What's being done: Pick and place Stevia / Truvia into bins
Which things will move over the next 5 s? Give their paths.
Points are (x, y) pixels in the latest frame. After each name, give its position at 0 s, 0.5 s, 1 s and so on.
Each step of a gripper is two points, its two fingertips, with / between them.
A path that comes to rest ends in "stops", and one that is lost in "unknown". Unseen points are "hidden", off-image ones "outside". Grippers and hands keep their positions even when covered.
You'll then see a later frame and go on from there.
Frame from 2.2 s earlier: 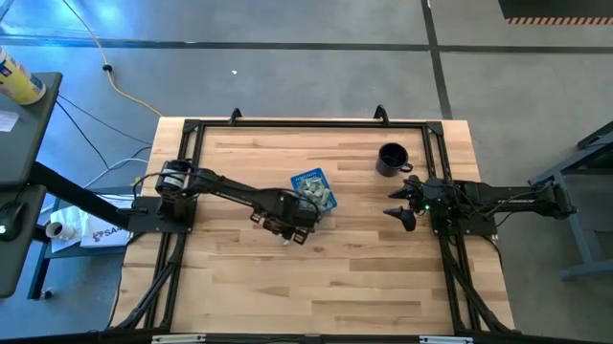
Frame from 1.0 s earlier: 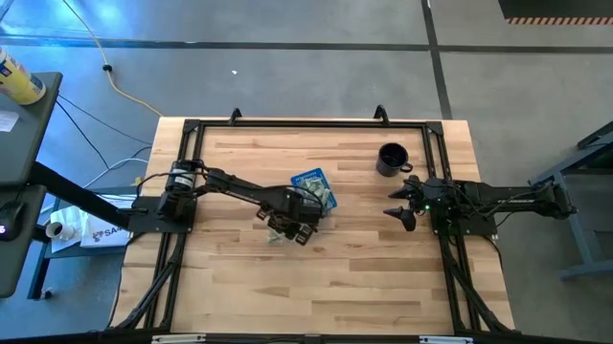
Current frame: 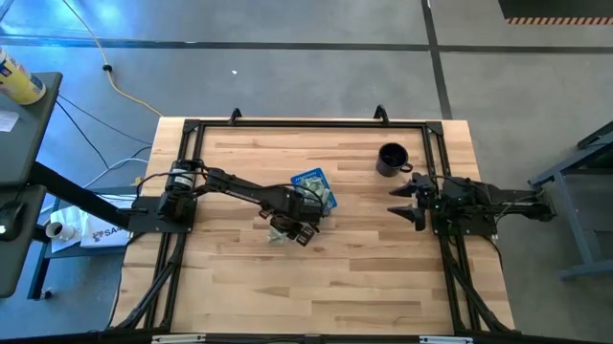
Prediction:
robot's left gripper: (285, 229)/(292, 235) (284, 229)/(292, 235) (286, 228)/(293, 233) (289, 226)/(297, 232) (295, 226)/(302, 232) (301, 228)/(308, 236) (297, 231)/(306, 244) (299, 234)/(302, 238) (316, 211)/(317, 212) (315, 192)/(320, 200) (282, 230)/(283, 245)

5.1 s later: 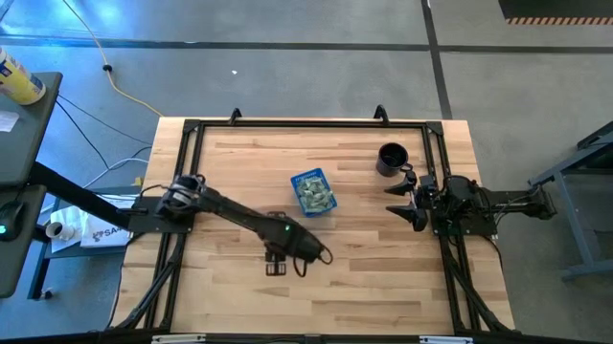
blue plastic basket: (313, 192) (313, 192) (313, 192) (313, 192) (313, 192) (313, 192) (313, 192) (313, 192) (315, 191) (326, 186) (327, 185)
green and white sweetener packet: hidden hidden hidden hidden hidden hidden (314, 191) (314, 191) (314, 191) hidden (327, 184)
green and white sweetener packet: hidden hidden hidden hidden hidden (273, 232) (273, 232) hidden hidden hidden (351, 184)
robot's left gripper: (275, 235)/(275, 249) (280, 226)/(281, 236) (276, 226)/(272, 236) (278, 228)/(275, 236) (275, 227)/(275, 229) (311, 197)/(311, 198) (297, 188)/(303, 203) (268, 228)/(276, 242) (282, 210)/(283, 212) (315, 179)/(316, 181) (325, 182)/(331, 190)

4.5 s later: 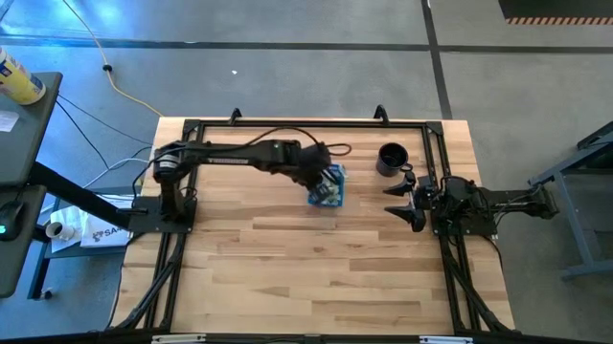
robot's left gripper: (318, 180)/(320, 181) (326, 180)/(334, 190) (347, 172)/(354, 184) (330, 157)/(336, 165) (309, 155)/(314, 162) (276, 176)/(278, 178) (238, 167)/(239, 168) (233, 163)/(234, 165) stops
robot's right gripper: (385, 208)/(382, 192) (385, 208)/(382, 192) (386, 207)/(383, 191) (385, 199)/(384, 183) (384, 180)/(387, 169) (375, 179)/(382, 167) (360, 190)/(365, 179) (371, 186)/(376, 169) (356, 199)/(358, 182) (347, 196)/(349, 180) (349, 187)/(351, 178)

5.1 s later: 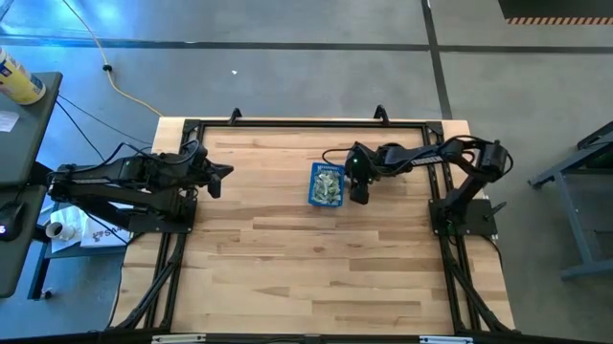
robot's right gripper: (349, 187)/(351, 179) (357, 187)/(357, 187) (348, 172)/(348, 172) (324, 189)/(324, 188) stops

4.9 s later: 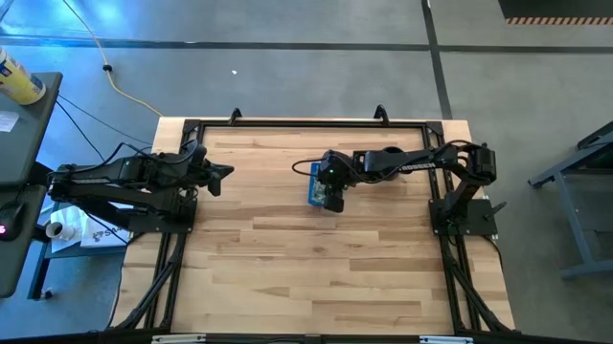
robot's right gripper: (320, 192)/(322, 184) (321, 195)/(322, 188) (323, 199)/(324, 192) (323, 199)/(324, 192) (323, 199)/(324, 192) (323, 200)/(324, 192) (322, 202)/(322, 194) (329, 191)/(329, 184) (330, 200)/(329, 192) (346, 203)/(344, 195) (361, 203)/(360, 195)

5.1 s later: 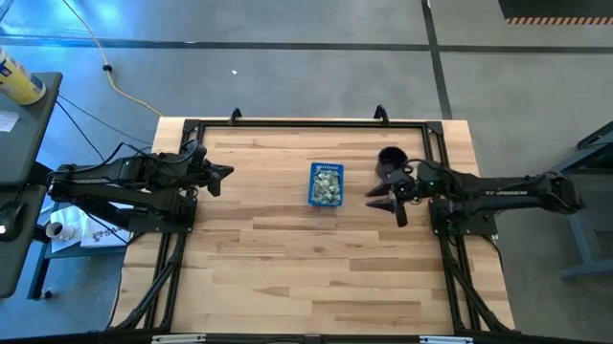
robot's right gripper: (365, 204)/(363, 196) (374, 205)/(373, 197) (382, 210)/(380, 202) (386, 208)/(384, 200) stops

